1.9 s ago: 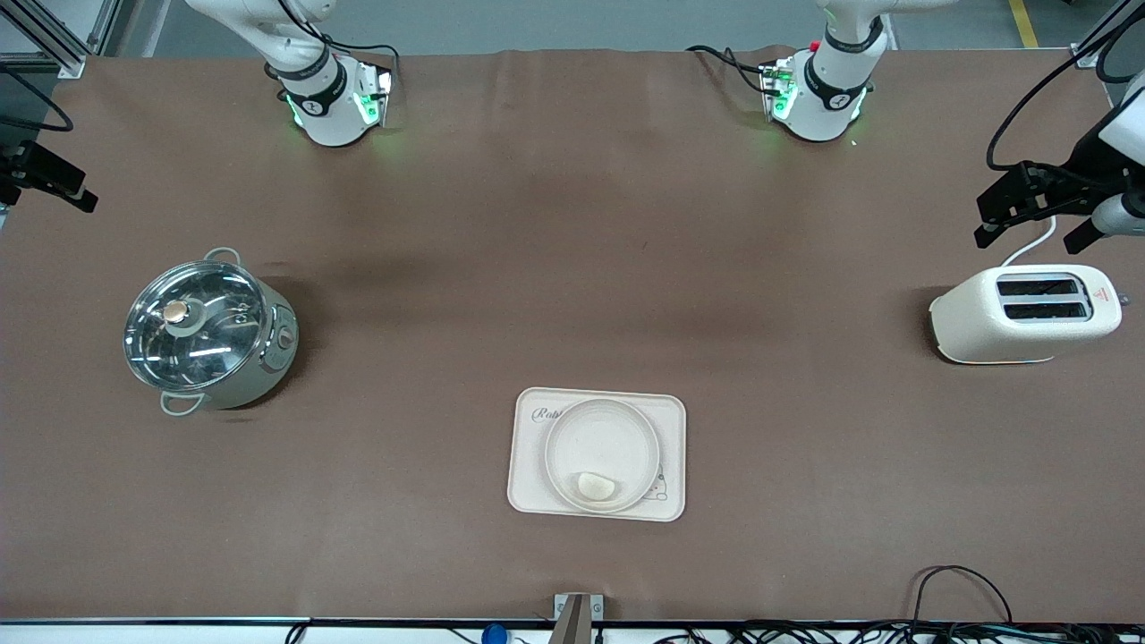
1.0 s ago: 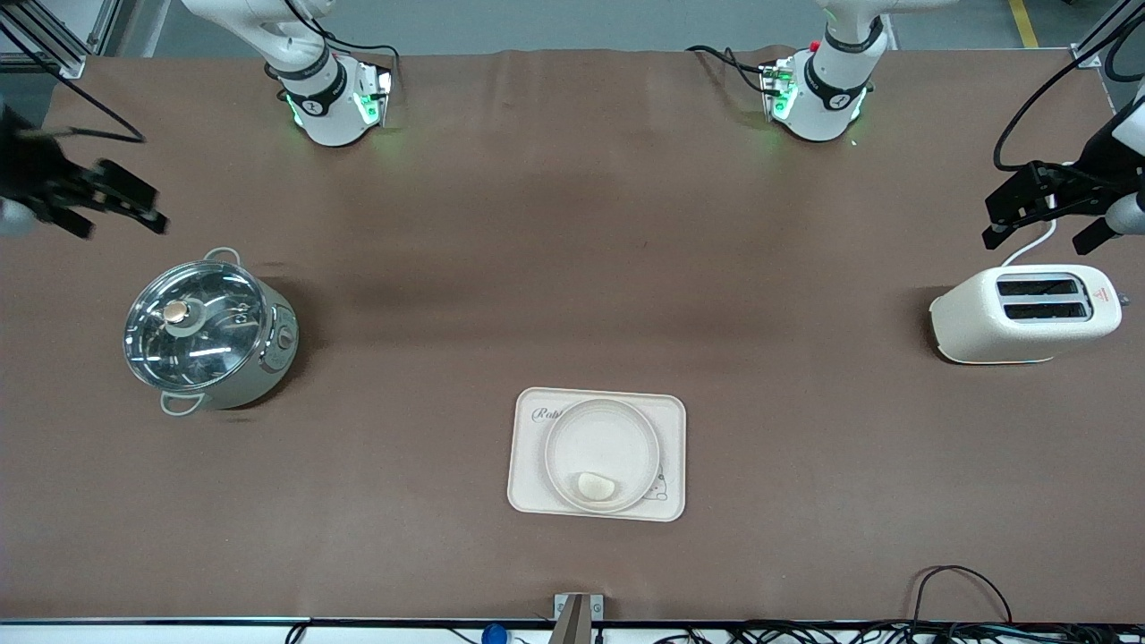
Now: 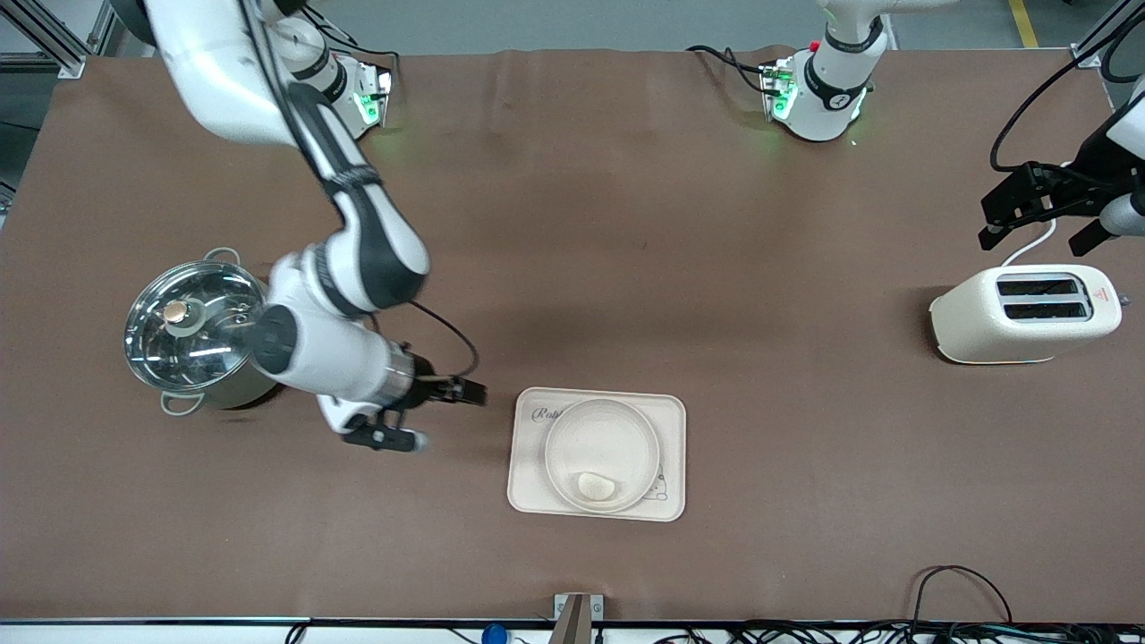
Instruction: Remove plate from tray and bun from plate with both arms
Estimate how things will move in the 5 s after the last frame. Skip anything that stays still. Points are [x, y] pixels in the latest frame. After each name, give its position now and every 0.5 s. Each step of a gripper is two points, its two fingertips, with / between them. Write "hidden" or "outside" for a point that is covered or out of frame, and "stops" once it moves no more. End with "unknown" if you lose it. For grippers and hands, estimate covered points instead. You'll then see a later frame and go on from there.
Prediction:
round cream plate: [603, 454] [603, 454] [603, 454] [604, 451] [597, 443] [561, 391] [581, 342] [600, 320] stops
small white bun: [596, 485] [596, 485] [600, 482] [621, 467] [620, 467] [587, 413] [608, 358] [626, 334] stops
robot's left gripper: [986, 244]/[1069, 250] [986, 245]/[1069, 250] [986, 245]/[1069, 251] [986, 245]/[1069, 251] [986, 245]/[1069, 251] [986, 245]/[1069, 251] [986, 245]/[1069, 251] [986, 245]/[1069, 251] [940, 229]/[1013, 237] [735, 287]/[795, 288] [646, 330]/[697, 332]
robot's right gripper: [435, 396]/[482, 401] [516, 424]/[557, 431] [540, 432]/[559, 435] [555, 436]/[558, 436] [547, 432]/[549, 433] [503, 387]/[505, 387] [537, 328]/[539, 328] [555, 315]/[557, 315] [552, 320]/[556, 319] [535, 329]/[560, 328] [428, 357]/[469, 357]

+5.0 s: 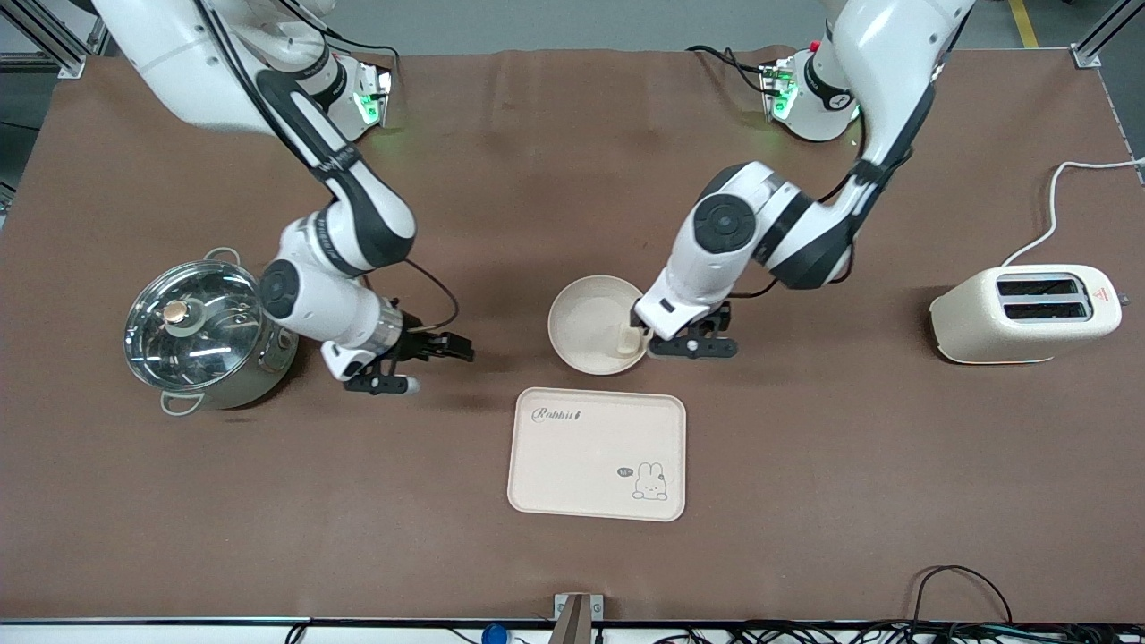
small white bun: [628, 338] hidden hidden hidden hidden hidden hidden hidden [792, 403] [780, 408] [782, 406]
robot's left gripper: [645, 330]/[696, 332] [608, 346]/[655, 345] [590, 337]/[636, 336] [609, 344]/[630, 344] [636, 349]/[641, 349] [760, 377]/[764, 377] [802, 380]/[824, 385] [779, 378]/[825, 390] [784, 382]/[833, 396] [816, 387]/[874, 403] [892, 338]/[965, 352]
robot's right gripper: [426, 357]/[468, 357] [308, 364]/[362, 360] [206, 297]/[271, 296] [100, 228]/[170, 237] [72, 245]/[139, 257] [42, 263]/[112, 275] [45, 250]/[120, 255] [21, 248]/[100, 250] stops

